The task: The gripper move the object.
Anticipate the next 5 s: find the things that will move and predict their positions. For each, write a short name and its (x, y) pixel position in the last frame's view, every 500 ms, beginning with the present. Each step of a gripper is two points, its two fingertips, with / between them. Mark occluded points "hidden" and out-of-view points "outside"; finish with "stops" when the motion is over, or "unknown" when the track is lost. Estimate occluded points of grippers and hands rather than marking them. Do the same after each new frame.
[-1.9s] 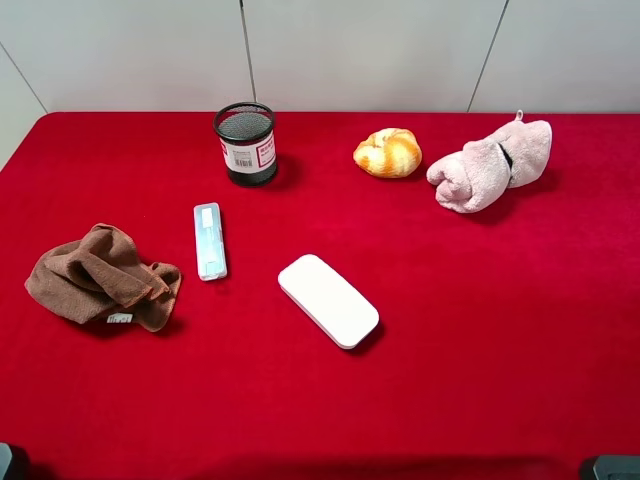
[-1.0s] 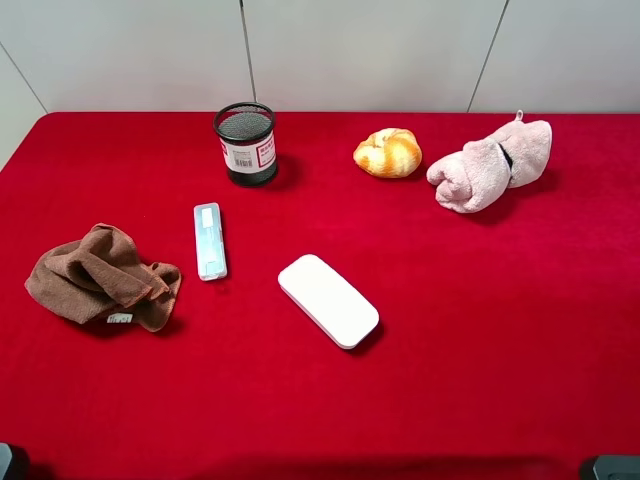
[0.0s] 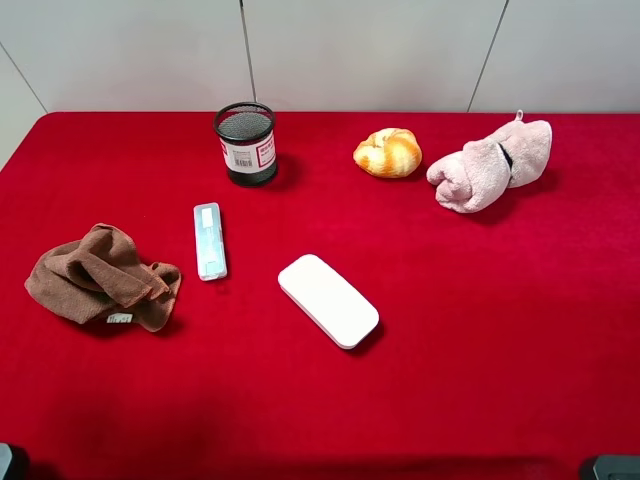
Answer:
black robot gripper: outside outside (3, 119)/(50, 135) (42, 109)/(116, 127) (118, 101)/(191, 126) (183, 101)/(241, 136) (225, 112)/(274, 146) (237, 128)/(281, 163) (240, 146)/(279, 181) (261, 162)/(271, 171) (261, 157)/(270, 164)

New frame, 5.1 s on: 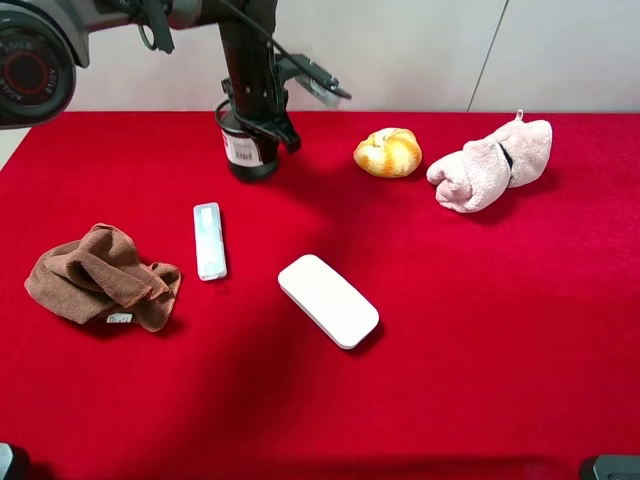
black mesh pen holder: (247, 138) (267, 97) (305, 105) (349, 130) (393, 154) (417, 182) (426, 213) (425, 240) (409, 259) (412, 265) (414, 266)
black robot gripper: (261, 156)/(270, 163) (281, 117)/(291, 124) (320, 128)/(330, 136) (362, 155)/(373, 164) (405, 182)/(417, 192) (427, 212)/(439, 223) (435, 244)/(448, 255) (432, 271)/(444, 283) (413, 289)/(425, 300) (417, 290)/(432, 305) (426, 266)/(453, 297)

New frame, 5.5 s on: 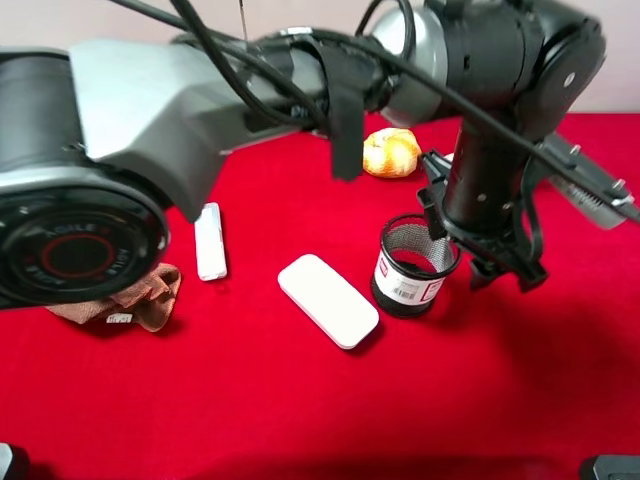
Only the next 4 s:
black robot gripper: (435, 240)/(475, 290) (427, 208)/(476, 267) (389, 182)/(443, 248) (295, 138)/(352, 207) (167, 140)/(229, 194) (20, 175)/(90, 219) outside outside outside

